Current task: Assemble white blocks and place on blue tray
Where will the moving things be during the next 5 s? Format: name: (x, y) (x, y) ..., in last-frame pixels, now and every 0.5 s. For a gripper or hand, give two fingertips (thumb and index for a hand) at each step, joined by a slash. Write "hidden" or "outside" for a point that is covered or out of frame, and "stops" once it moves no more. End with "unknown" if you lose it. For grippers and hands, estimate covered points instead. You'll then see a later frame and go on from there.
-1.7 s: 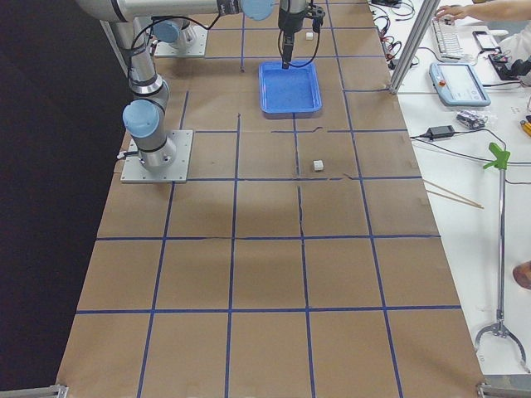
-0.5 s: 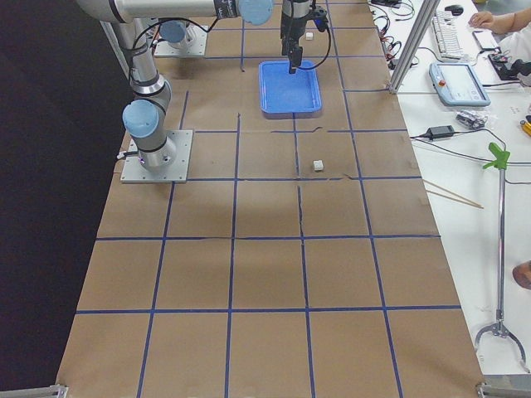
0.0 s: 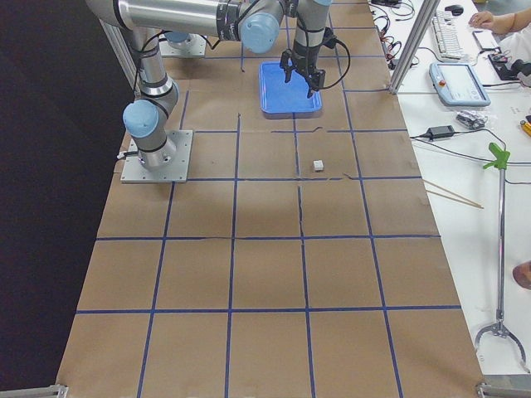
small white block: hidden hidden hidden (309, 36) (312, 40) (305, 54) (291, 75) (288, 80) (286, 84) hidden hidden
person's hand: (475, 25)/(469, 22) (475, 25)/(469, 22) (475, 25)/(469, 22) (475, 25)/(469, 22) (475, 25)/(469, 22) (475, 25)/(469, 22) (475, 25)/(469, 22) (475, 25)/(469, 22) (475, 25)/(469, 22) (479, 29)/(471, 26) (483, 33)/(474, 31)
robot's left gripper: (302, 9)/(302, 18) (311, 24)/(310, 33) (309, 32)/(308, 41) (310, 35)/(309, 38) (314, 32)/(312, 35) (307, 58)/(301, 60) (294, 75)/(287, 76) (290, 82)/(283, 82) (292, 80)/(280, 81) (295, 59)/(276, 62) (287, 28)/(268, 33)
robot's right gripper: (288, 82)/(308, 96) (305, 115)/(332, 115) (313, 126)/(339, 124) (316, 151)/(340, 149) (312, 163)/(334, 160) (307, 165)/(328, 162) (311, 164)/(322, 163) (314, 164)/(322, 163) (315, 150)/(323, 148) (302, 127)/(311, 127) (295, 113)/(303, 112)

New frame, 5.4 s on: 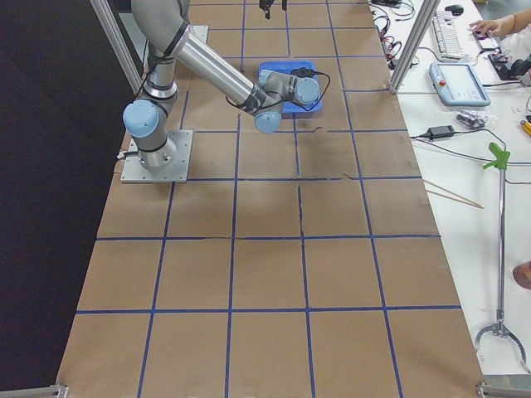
robot's left gripper: (284, 12)/(268, 19) (282, 1)/(274, 10) outside/(276, 8) outside/(278, 3) stops
robot's right gripper: (294, 100)/(301, 100) (290, 84)/(298, 84) (288, 86)/(295, 86) (285, 87)/(293, 87) stops

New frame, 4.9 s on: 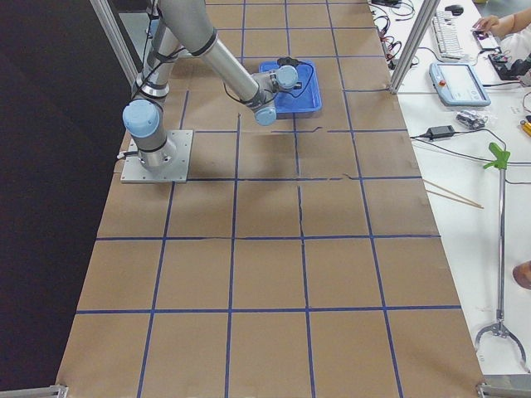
person's hand: (484, 32)/(475, 30) outside outside outside outside outside (499, 43)/(503, 51) (492, 37)/(488, 37) (490, 35)/(483, 33) (491, 37)/(485, 40) (490, 36)/(484, 38)
robot's right gripper: (282, 86)/(289, 87) (281, 86)/(288, 87) (281, 86)/(288, 87) (281, 87)/(288, 88) (281, 87)/(288, 87) (281, 87)/(288, 87) (281, 87)/(289, 87) (279, 86)/(291, 87) (283, 85)/(302, 86) (292, 82)/(312, 89) (298, 83)/(311, 98)

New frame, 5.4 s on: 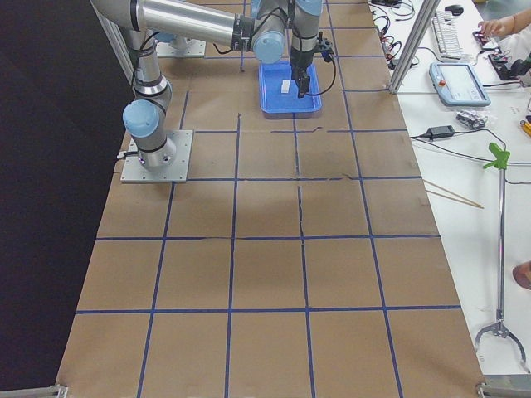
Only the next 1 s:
robot's right gripper: (294, 80)/(300, 96) (292, 62)/(291, 79) (291, 51)/(288, 68)

